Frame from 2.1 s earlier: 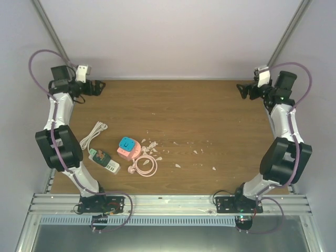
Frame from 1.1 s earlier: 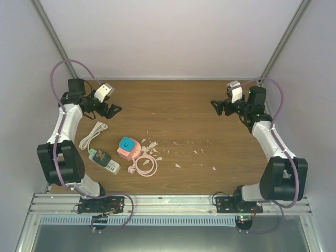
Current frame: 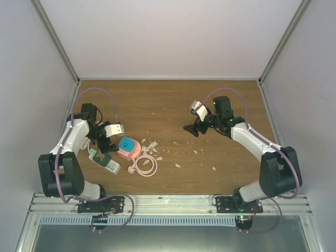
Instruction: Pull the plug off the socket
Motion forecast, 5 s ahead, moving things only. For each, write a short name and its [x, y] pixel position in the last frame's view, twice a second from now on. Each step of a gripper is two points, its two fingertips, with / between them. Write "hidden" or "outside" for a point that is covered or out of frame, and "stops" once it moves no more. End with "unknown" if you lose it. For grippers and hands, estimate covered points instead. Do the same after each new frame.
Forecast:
blue square plug adapter: [127, 144] [127, 145] [134, 139] [142, 132] [152, 128] [155, 128] stops
pink cube plug: [126, 151] [126, 152] [133, 146] [141, 140] [151, 136] stops
pink round socket: [131, 149] [131, 150] [138, 145] [144, 139] [153, 135] stops
pink coiled cord: [144, 166] [144, 166] [152, 159] [160, 152] [170, 145] [173, 145] stops
robot's left gripper: [115, 134]/[118, 150] [122, 139]/[125, 155] [129, 141]/[132, 153] [139, 132]/[142, 140] [151, 127]/[154, 134] [149, 120]/[152, 128] [151, 120]/[154, 128] [152, 121]/[153, 126] [152, 122]/[153, 127] [152, 123]/[152, 128] [148, 119]/[149, 128]
robot's right gripper: [184, 128]/[192, 113] [184, 128]/[193, 113] [184, 128]/[193, 113] [185, 128]/[194, 113] [188, 127]/[197, 113] [185, 129]/[193, 114] [173, 134]/[177, 117] [170, 137]/[174, 119] [165, 136]/[167, 119] [157, 132]/[158, 122] [154, 132]/[154, 127]

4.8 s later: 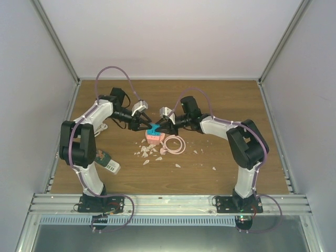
blue square plug adapter: [154, 130] [153, 130] [153, 130] [153, 130] [153, 130] [153, 130] [153, 130] [153, 128] [153, 125] [151, 123] [153, 126]
robot's right gripper: [155, 131]/[155, 125] [154, 132]/[154, 128] [156, 138]/[155, 127] [157, 143]/[157, 126] [156, 142]/[157, 126] [156, 141]/[156, 127] [155, 140]/[155, 129] [155, 139]/[155, 128] [155, 139]/[156, 128] [156, 140]/[156, 123] [162, 127]/[165, 108]

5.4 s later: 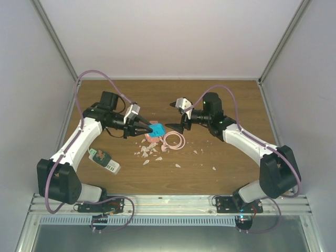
blue square plug adapter: [156, 130] [162, 134] [164, 132] [164, 130] [164, 128] [164, 129] [165, 131] [164, 130] [141, 103] [117, 92] [100, 84]
robot's left gripper: [153, 127]/[152, 130] [159, 130]/[158, 133] [161, 129]/[160, 132] [161, 127]/[160, 130] [160, 124]/[159, 127] [161, 126]/[160, 129] [162, 129]/[162, 132] [161, 127]/[161, 130] [136, 100]/[138, 102] [102, 85]/[105, 87] [95, 84]/[97, 86]
robot's right gripper: [166, 125]/[170, 105] [164, 131]/[167, 111] [162, 136]/[164, 115] [163, 136]/[164, 115] [163, 136]/[164, 115] [163, 135]/[164, 116] [163, 135]/[165, 118] [164, 133]/[166, 112] stops

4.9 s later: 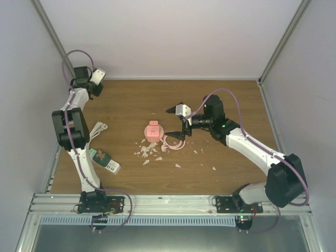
blue square plug adapter: [100, 84] hidden hidden hidden hidden hidden [93, 94] stops
pink round socket: [154, 133] [154, 133] [154, 133] [154, 133] [154, 133] [154, 133] [154, 133] [154, 133] [154, 133] [156, 134] [161, 137]
pink coiled cord: [173, 141] [173, 141] [173, 141] [173, 141] [173, 141] [173, 141] [173, 141] [173, 141] [173, 141] [172, 145] [168, 152]
robot's left gripper: [96, 84]/[99, 85] [92, 88]/[95, 89] [91, 90]/[98, 95] [95, 94]/[106, 102] [102, 91]/[115, 103] [121, 100]/[135, 111] [142, 121]/[157, 130] [144, 132]/[160, 139] [145, 129]/[161, 135] [148, 130]/[161, 135] [154, 132]/[164, 141]
robot's right gripper: [165, 133]/[167, 112] [165, 135]/[166, 113] [165, 135]/[166, 114] [167, 137]/[169, 116] [169, 135]/[172, 116] [174, 128]/[179, 110] [175, 126]/[181, 108] stops

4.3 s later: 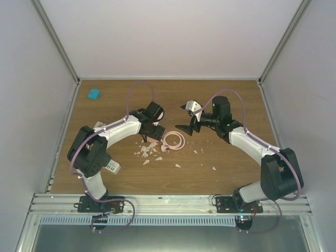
pink cube plug: [153, 134] [156, 134] [158, 135] [160, 135] [162, 137] stops
pink round socket: [154, 133] [158, 136] [163, 139] [166, 141] [168, 142] stops
pink coiled cord: [173, 141] [170, 149] [167, 156] [163, 161] [161, 162] stops
robot's left gripper: [148, 130]/[161, 135] [149, 130]/[161, 137] [159, 134]/[163, 147] [162, 132]/[159, 145] [166, 133]/[161, 146] [159, 124]/[158, 142] [153, 127]/[155, 145] [159, 129]/[160, 145] [161, 129]/[162, 145] [162, 131]/[162, 145] [161, 133]/[161, 144]
robot's right gripper: [176, 126]/[181, 107] [176, 126]/[181, 107] [177, 127]/[181, 108] [181, 129]/[185, 109] [184, 127]/[189, 107] [185, 128]/[189, 109] [171, 140]/[171, 123] [172, 144]/[172, 129] [170, 145]/[170, 130] [169, 146]/[170, 134] [168, 145]/[169, 138]

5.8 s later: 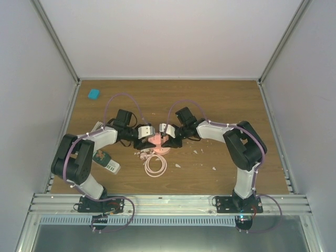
pink cube plug: [154, 140] [153, 140] [152, 141] [150, 142] [149, 142] [148, 141] [148, 141] [148, 140] [147, 140] [144, 140] [142, 139]
pink round socket: [161, 145] [160, 145] [158, 146] [156, 146] [156, 146] [155, 145] [154, 145] [154, 145] [154, 144] stops
pink coiled cord: [154, 165] [154, 165] [152, 166] [151, 167] [150, 166] [150, 166] [150, 166] [149, 165] [148, 164] [146, 162] [146, 161]
robot's left gripper: [155, 135]/[156, 146] [153, 136]/[154, 147] [152, 135]/[153, 146] [150, 137]/[152, 148] [149, 135]/[151, 146] [148, 136]/[150, 147] [148, 135]/[150, 145] [148, 134]/[150, 146] [148, 135]/[149, 146] [145, 136]/[146, 147] [142, 133]/[143, 144]
robot's right gripper: [162, 146]/[162, 139] [161, 147]/[160, 140] [160, 147]/[160, 140] [158, 147]/[157, 140] [157, 147]/[157, 140] [156, 146]/[156, 139] [156, 146]/[156, 139] [156, 146]/[156, 139] [155, 146]/[155, 139] [154, 144]/[155, 135] [155, 146]/[158, 131]

